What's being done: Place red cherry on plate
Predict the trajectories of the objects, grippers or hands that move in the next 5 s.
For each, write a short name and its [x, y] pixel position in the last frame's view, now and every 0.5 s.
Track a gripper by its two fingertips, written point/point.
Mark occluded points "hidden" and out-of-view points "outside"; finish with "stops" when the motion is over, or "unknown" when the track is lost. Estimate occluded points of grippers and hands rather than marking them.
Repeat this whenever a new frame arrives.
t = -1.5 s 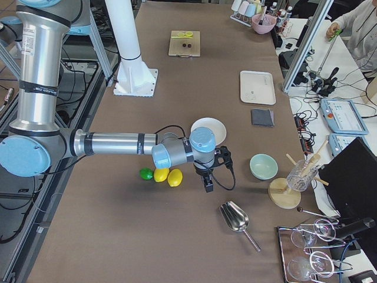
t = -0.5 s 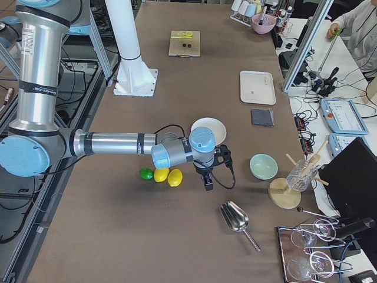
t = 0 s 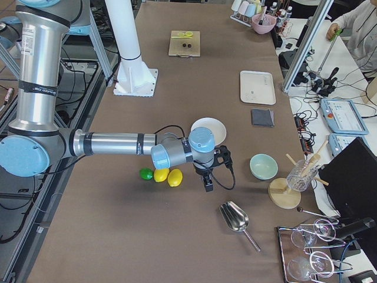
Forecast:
white round plate: [209, 131] [209, 131] [209, 131] [209, 131] [209, 131] [209, 131] [209, 131] [209, 131] [210, 128] [211, 123] [211, 115]
robot's right gripper: [202, 168]/[208, 187] [202, 170]/[208, 189] [203, 168]/[210, 186] [205, 168]/[211, 187] [205, 169]/[210, 188] [207, 166]/[211, 185] [209, 151]/[215, 168] [214, 135]/[220, 151] [214, 138]/[219, 151] [213, 140]/[214, 142] [217, 120]/[217, 121]

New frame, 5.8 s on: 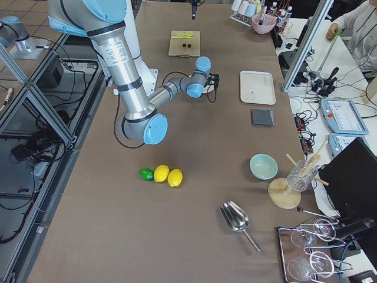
dark red cherry: [184, 45] [184, 45] [184, 45] [184, 45] [184, 45] [184, 45] [184, 45] [187, 47] [190, 50] [192, 58] [192, 69]
dark red cherry: [189, 45] [189, 45] [189, 45] [189, 45] [189, 45] [189, 45] [189, 45] [192, 49] [195, 53] [197, 61] [197, 72]
robot's left gripper: [193, 16]/[193, 20] [189, 30]/[188, 35] [188, 36]/[187, 41] [188, 39]/[186, 44] [187, 41]/[185, 45] [186, 43]/[185, 46] [185, 44]/[185, 45] [186, 44]/[186, 44] [192, 50]/[192, 50] [197, 61]/[197, 61] [196, 71]/[196, 71]
robot's right gripper: [199, 92]/[199, 93] [197, 91]/[197, 92] [197, 91]/[197, 92] [198, 91]/[198, 93] [202, 89]/[201, 100] [206, 92]/[204, 105] [207, 93]/[205, 106] [210, 92]/[208, 105] [218, 102]/[217, 116] [218, 119]/[218, 135] [216, 129]/[217, 145]

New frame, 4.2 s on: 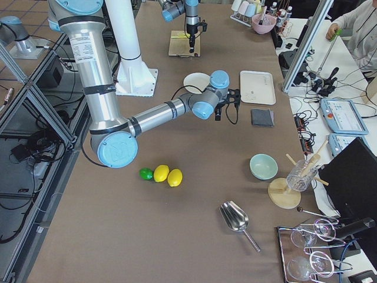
dark red cherry: [191, 51] [192, 62] [192, 73] [193, 81] [192, 84] stops
dark red cherry: [196, 55] [197, 66] [197, 77] [198, 84] stops
robot's left gripper: [194, 54]/[194, 55] [197, 65]/[197, 65] [195, 74]/[194, 75] [194, 81]/[194, 82] [196, 78]/[195, 82] [203, 56]/[201, 63] [212, 27]/[208, 34] [213, 3]/[210, 8] outside/[208, 2] stops
robot's right gripper: [218, 109]/[218, 124] [216, 125]/[217, 141] [215, 131]/[216, 147] [215, 132]/[216, 148] [215, 131]/[217, 147] [218, 132]/[220, 149] [223, 143]/[227, 160] [226, 151]/[230, 169] [230, 153]/[233, 172] [231, 152]/[235, 171] [232, 148]/[236, 167]

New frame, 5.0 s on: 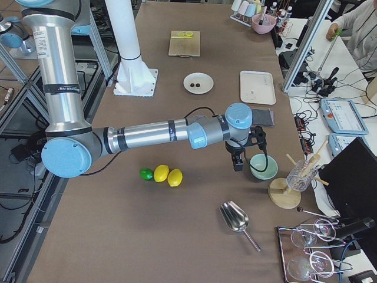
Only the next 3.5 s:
robot's right gripper: [232, 148]/[236, 167] [231, 147]/[235, 166] [226, 145]/[230, 164] stops

